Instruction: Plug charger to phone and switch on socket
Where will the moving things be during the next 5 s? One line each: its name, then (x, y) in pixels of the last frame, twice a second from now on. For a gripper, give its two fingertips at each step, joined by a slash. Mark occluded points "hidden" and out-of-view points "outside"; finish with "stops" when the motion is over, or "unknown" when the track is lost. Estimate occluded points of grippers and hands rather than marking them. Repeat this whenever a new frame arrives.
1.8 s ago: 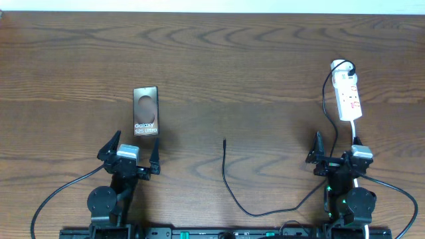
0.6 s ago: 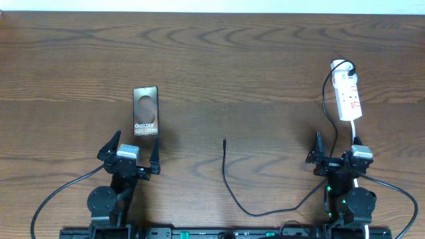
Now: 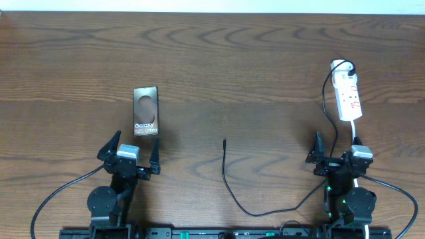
robot's left gripper: (122, 133)/(157, 141) (122, 133)/(157, 141) (122, 133)/(157, 141) (122, 133)/(157, 141) (122, 133)/(157, 141) (123, 134)/(158, 142) (118, 105)/(154, 114) (125, 90)/(157, 95) (126, 95)/(157, 97) (117, 105)/(149, 103) (124, 105)/(155, 104)

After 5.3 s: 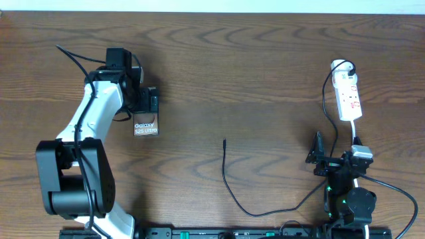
robot's left gripper: (126, 107)/(155, 107) (129, 107)/(152, 106) (126, 105)/(155, 105) (124, 107)/(154, 105) (127, 106)/(157, 105) (129, 111)/(159, 110) (132, 112)/(161, 111) stops

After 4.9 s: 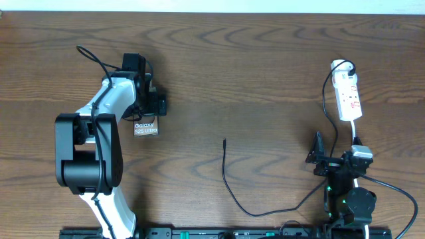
Galaxy smartphone: (145, 111) (145, 111) (145, 111) (146, 111) (146, 111) (147, 111) (147, 111) (146, 110) (148, 101) (165, 83) (182, 65)
robot's left gripper: (133, 113)/(162, 112) (134, 114)/(161, 113) (134, 113)/(161, 113) (135, 113)/(160, 113) (136, 113)/(159, 113) (136, 113)/(159, 113) (136, 113)/(159, 113) (136, 113)/(159, 113) (133, 103)/(156, 104) (155, 95)/(177, 94) (185, 63)/(194, 49)

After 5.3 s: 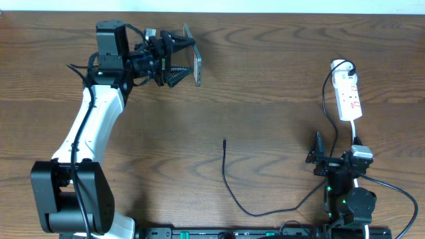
Galaxy smartphone: (192, 54) (193, 55) (193, 56) (193, 56) (193, 56) (193, 55) (192, 54) (191, 52) (189, 51) (182, 49) (176, 48)
robot's left gripper: (192, 66)/(194, 42) (195, 69)/(193, 40) (195, 69)/(193, 40) (195, 69)/(193, 40) (195, 69)/(193, 40) (195, 69)/(193, 40) (194, 68)/(193, 40) (189, 63)/(195, 44) (185, 61)/(193, 43) (179, 59)/(185, 38) (176, 59)/(179, 35)
robot's right gripper: (318, 133)/(353, 138) (318, 133)/(353, 138) (318, 133)/(353, 138) (318, 133)/(353, 138) (318, 133)/(353, 138) (318, 133)/(353, 138) (318, 133)/(353, 138) (319, 133)/(355, 139) (324, 130)/(360, 137) (299, 112)/(334, 105) (236, 97)/(245, 68)

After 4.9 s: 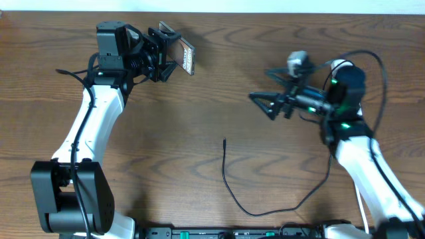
Galaxy smartphone: (177, 48) (180, 49) (198, 54) (214, 58) (223, 60) (222, 58) (228, 60) (232, 63) stops
robot's left gripper: (176, 59)/(179, 35) (177, 61)/(180, 36) (201, 68)/(207, 44) (215, 74)/(224, 51) (223, 77)/(232, 55) (219, 72)/(228, 50) (225, 74)/(235, 52) (230, 77)/(241, 56) stops
robot's right gripper: (248, 94)/(262, 72) (219, 92)/(227, 70) (215, 78)/(232, 69) (214, 84)/(233, 71) (217, 81)/(234, 71) (218, 78)/(235, 71) (218, 81)/(236, 73) (222, 79)/(237, 73) (225, 78)/(237, 73) (227, 77)/(235, 74) (230, 75)/(234, 74)

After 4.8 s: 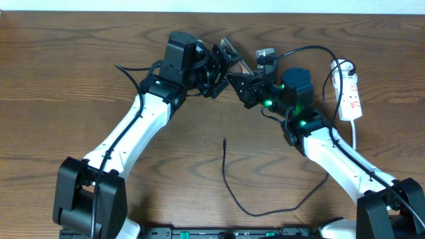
Galaxy smartphone: (234, 64) (234, 65) (234, 66) (235, 66) (240, 64) (251, 57) (239, 53) (220, 53) (214, 55) stops
robot's left gripper: (231, 78)/(242, 57) (231, 78)/(242, 57) (231, 78)/(242, 57) (231, 80)/(243, 55) (232, 81)/(245, 57) (214, 58)/(221, 36) (203, 50)/(209, 30) (201, 50)/(207, 27) (210, 51)/(217, 31) (211, 48)/(215, 33) (212, 53)/(220, 29)
robot's right gripper: (228, 76)/(234, 74) (231, 75)/(234, 74) (234, 74)/(234, 74) (234, 74)/(234, 74) (242, 69)/(243, 69) (258, 57)/(259, 57) (236, 58)/(236, 58) (220, 57)/(220, 57) (215, 59)/(215, 60) stops

